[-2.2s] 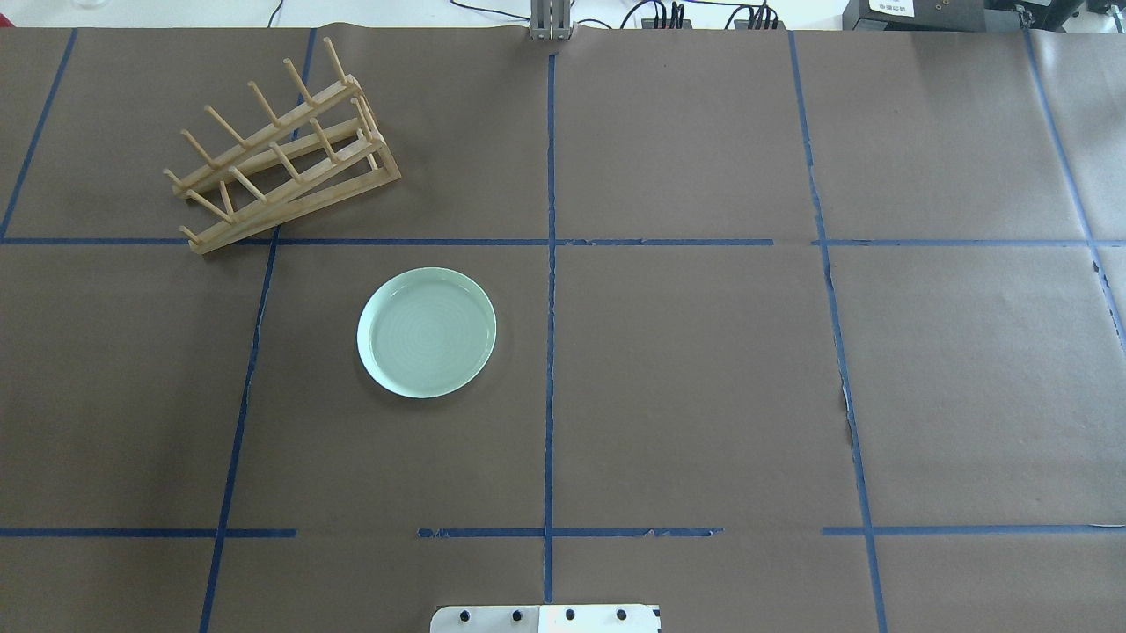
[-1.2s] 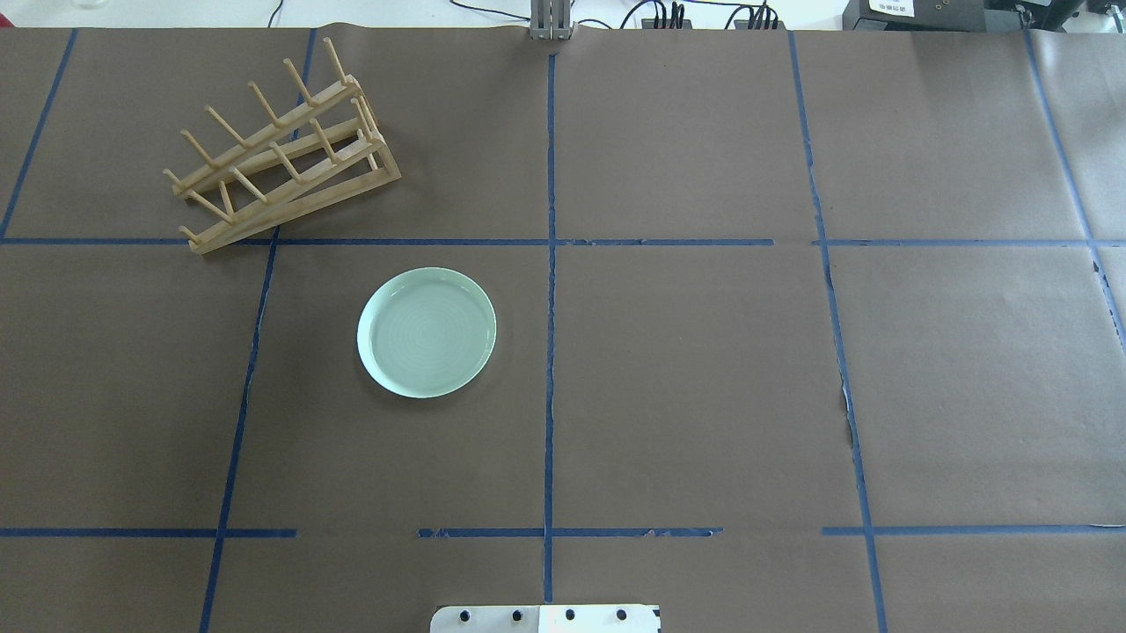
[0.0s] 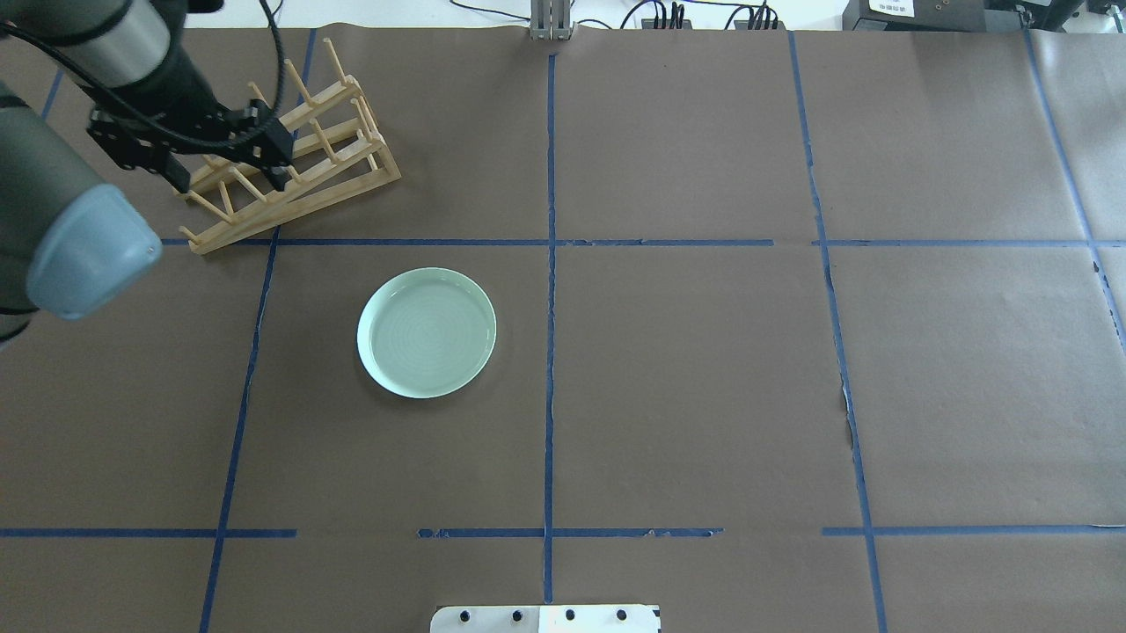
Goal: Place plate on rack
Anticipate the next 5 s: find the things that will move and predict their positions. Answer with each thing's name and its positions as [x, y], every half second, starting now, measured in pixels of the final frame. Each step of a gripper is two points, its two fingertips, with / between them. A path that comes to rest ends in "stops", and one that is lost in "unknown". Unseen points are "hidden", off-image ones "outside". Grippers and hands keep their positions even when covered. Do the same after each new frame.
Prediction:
robot's left gripper: [188, 182]/[276, 182] [342, 262]/[423, 252] [420, 306]/[492, 295] [437, 320]/[502, 307] [435, 314]/[499, 302] [445, 314]/[500, 303] [461, 315]/[499, 307] [468, 316]/[501, 310] [471, 319]/[501, 313] [482, 317]/[492, 315] [488, 314]/[489, 314]

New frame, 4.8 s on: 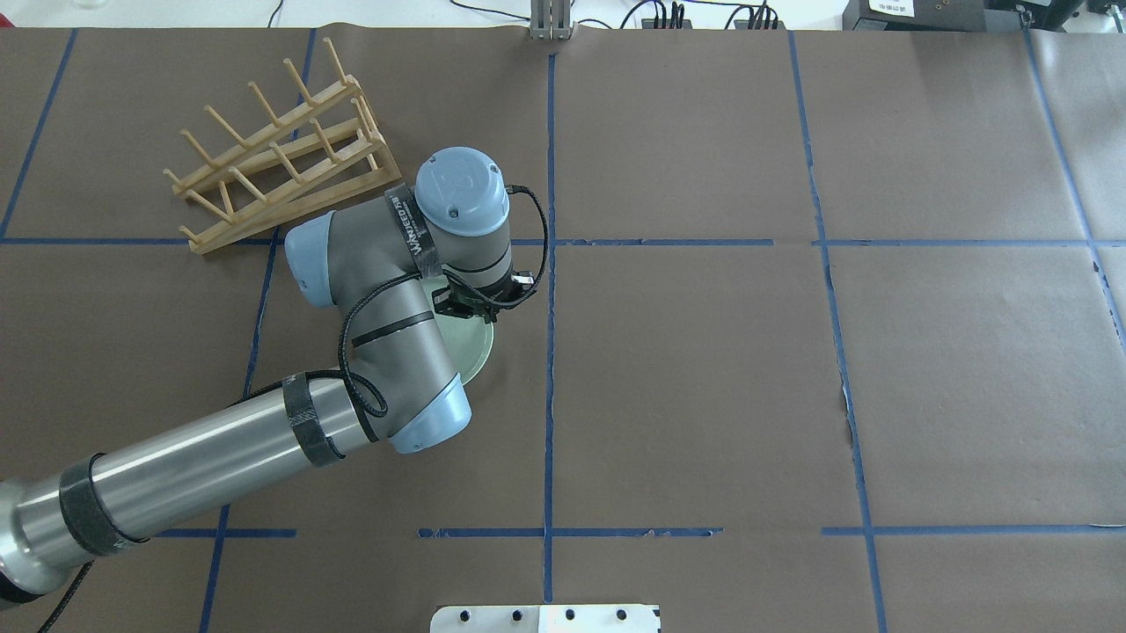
pale green plate: [424, 331] [404, 320] [338, 280] [251, 220] [203, 206] [155, 193] [154, 196] [163, 203] [190, 129] [226, 6] [242, 0]
robot's left gripper: [488, 316]/[489, 316] [474, 308]/[476, 308] [411, 281]/[413, 281] [314, 164]/[316, 164] [211, 118]/[214, 117] [182, 137]/[184, 136] [153, 155]/[154, 154] [135, 155]/[135, 154] [147, 60]/[146, 59] outside outside

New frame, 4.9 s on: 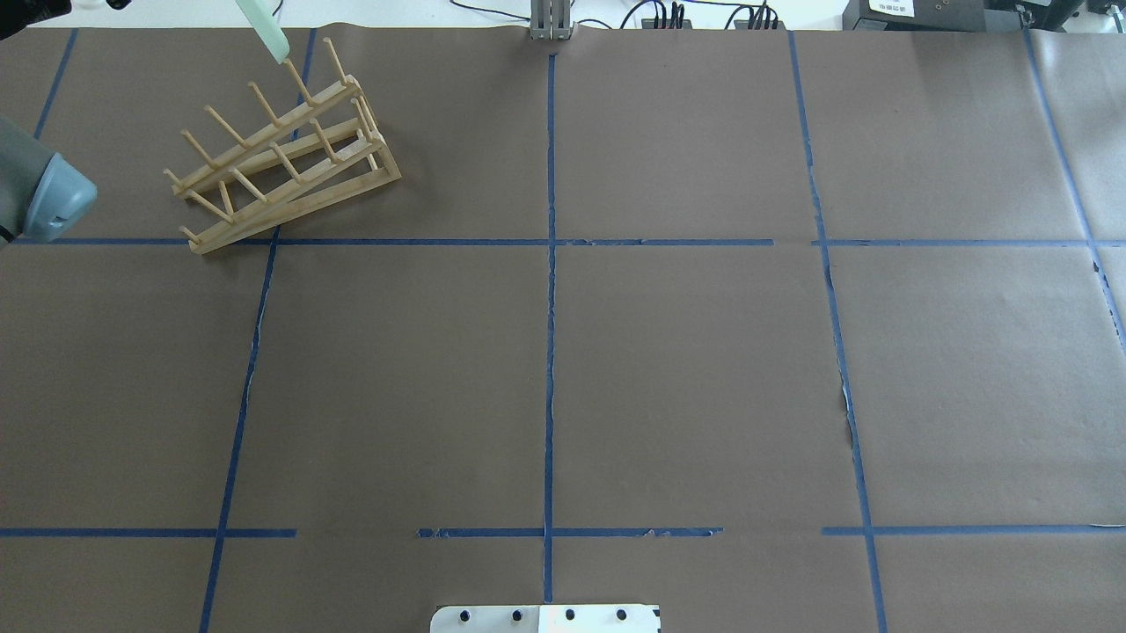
pale green plate: [239, 0] [255, 0] [273, 5] [291, 19] [303, 38] [306, 52] [310, 66] [313, 72] [324, 81] stops
robot's left gripper: outside outside outside outside outside [299, 18]/[299, 17] [302, 33]/[302, 32] [301, 37]/[302, 35] [290, 49]/[299, 18] [271, 49]/[284, 3] [238, 45]/[274, 17]

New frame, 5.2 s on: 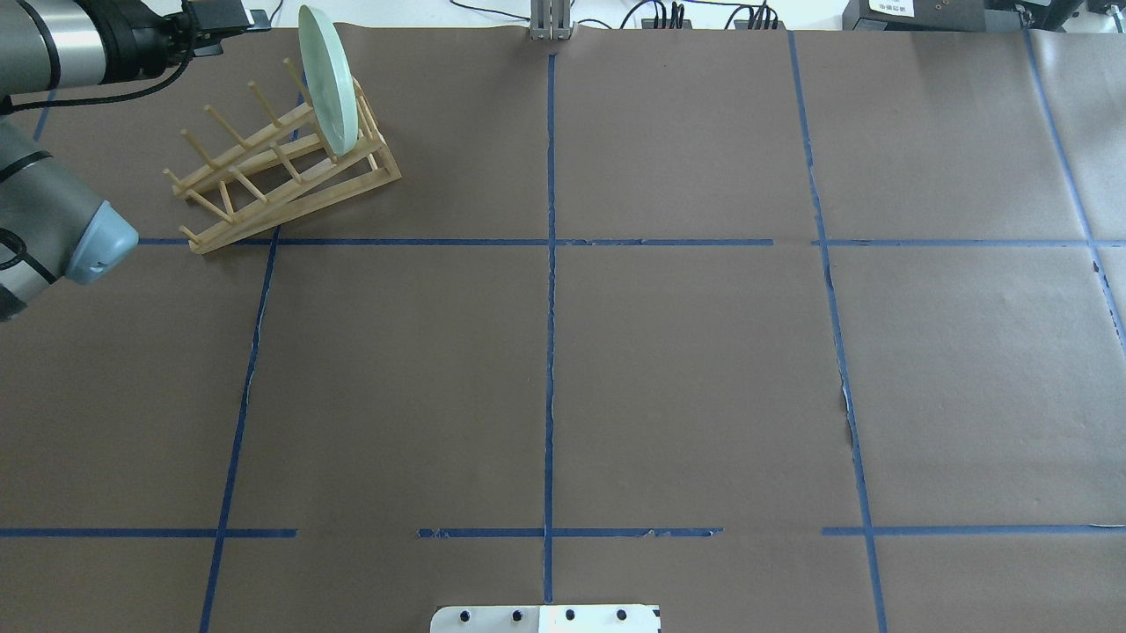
robot's left gripper: [211, 43]/[258, 25] [91, 84]/[149, 87] outside/[63, 149] outside outside outside outside outside outside stops

